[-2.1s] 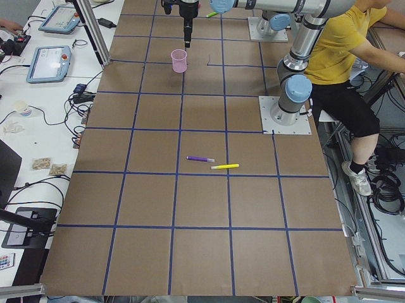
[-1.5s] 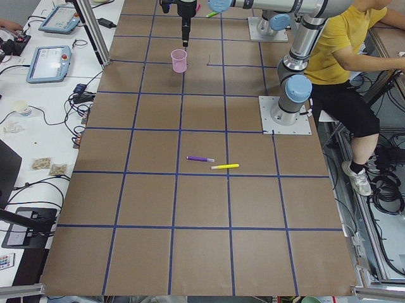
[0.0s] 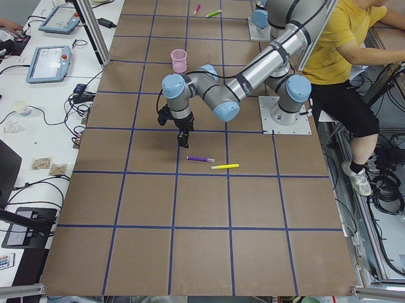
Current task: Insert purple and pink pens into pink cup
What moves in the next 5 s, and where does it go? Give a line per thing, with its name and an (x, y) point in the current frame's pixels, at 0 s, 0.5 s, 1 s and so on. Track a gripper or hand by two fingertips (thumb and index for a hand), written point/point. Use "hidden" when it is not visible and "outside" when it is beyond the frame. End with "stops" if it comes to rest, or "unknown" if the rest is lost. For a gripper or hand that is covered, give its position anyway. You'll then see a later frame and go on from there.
purple pen: (201, 159) (201, 159) (201, 159) (201, 159) (201, 159) (201, 159) (199, 156) (198, 150) (197, 142) (196, 134) (194, 126)
pink pen: (197, 9) (197, 9) (197, 9) (197, 9) (197, 9) (197, 9) (197, 9) (195, 7) (193, 3) (190, 2) (185, 4)
robot's left gripper: (188, 145)/(192, 130) (185, 159)/(190, 144) (186, 163)/(191, 149) (189, 165)/(192, 153) (190, 163)/(192, 155) (191, 161)/(192, 157) (189, 158)/(190, 155) (186, 150)/(187, 148) (185, 143)/(186, 140) (185, 132)/(186, 129) (184, 124)/(185, 121)
robot's right gripper: outside outside outside (202, 3)/(191, 1) (202, 6)/(191, 4) (201, 8)/(193, 6) (200, 8)/(194, 7) (199, 9)/(195, 8) (197, 5)/(195, 5) outside outside

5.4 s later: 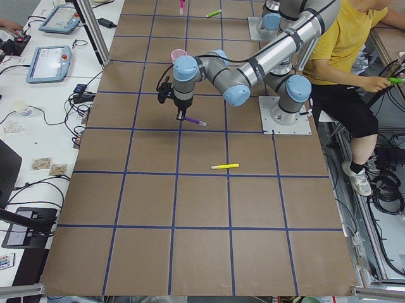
purple pen: (193, 121) (192, 119) (192, 117) (192, 116) (192, 112) (190, 107) (185, 90) (177, 63) (177, 54) stops
pink pen: (182, 6) (178, 23) (178, 35) (179, 45) (179, 53) (178, 56) stops
green-handled reacher tool: (404, 81) (403, 84) (392, 102) (381, 123) (364, 136) (340, 139) (327, 137) (325, 130) stops
hand (person in yellow) on the left: (389, 80)/(390, 85) (378, 81)/(379, 86) (365, 80)/(365, 86) (352, 79)/(350, 86) (340, 83)/(338, 91) (332, 94)/(329, 100) (333, 99)/(331, 105) (346, 97)/(343, 103) (345, 98)/(343, 105) (340, 101)/(340, 107) (336, 88)/(337, 95)
hand (person in yellow) on the right: outside outside outside outside (369, 52)/(369, 58) (342, 89)/(341, 95) (330, 110)/(330, 115) (334, 113)/(336, 119) (337, 107)/(338, 114) (340, 100)/(338, 106) (330, 89)/(327, 97)
robot's left gripper: (182, 119)/(183, 116) (182, 118)/(182, 115) (181, 115)/(182, 112) (182, 114)/(182, 111) (181, 113)/(182, 110) (179, 109)/(180, 106) (174, 91)/(175, 88) (161, 59)/(162, 55) (161, 49)/(161, 45) (164, 42)/(165, 39) (163, 43)/(163, 40)
robot's right gripper: (183, 3)/(180, 2) (180, 17)/(177, 17) (177, 30)/(174, 29) (181, 41)/(178, 41) (181, 45)/(179, 45) (185, 46)/(175, 45) (183, 32)/(172, 29) (183, 10)/(173, 6) outside outside outside

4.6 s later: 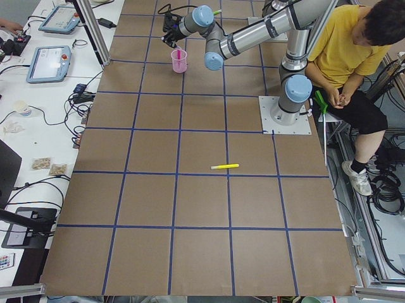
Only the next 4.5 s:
purple pen: (179, 49) (179, 53) (179, 56) (179, 58) stops
hand (person in yellow) on the left: (340, 101)/(339, 107) (336, 87)/(337, 93) (331, 74)/(334, 80) (330, 72)/(333, 79) (329, 71)/(332, 78) (324, 71)/(331, 79) (319, 72)/(324, 81) (318, 74)/(322, 83) (318, 76)/(320, 85) (317, 77)/(318, 86)
hand (person in yellow) on the right: (340, 99)/(338, 105) (329, 87)/(326, 96) (319, 76)/(315, 86) (318, 71)/(314, 82) (316, 67)/(313, 78) (314, 66)/(311, 77) (310, 66)/(306, 75) (312, 69)/(308, 78) (313, 73)/(311, 81) (314, 75)/(312, 83)
robot's left gripper: (164, 42)/(165, 39) (163, 44)/(163, 41) (164, 47)/(165, 44) (166, 51)/(167, 45) (166, 55)/(167, 42) (167, 63)/(167, 49) (177, 52)/(177, 39) (186, 47)/(185, 34) stops

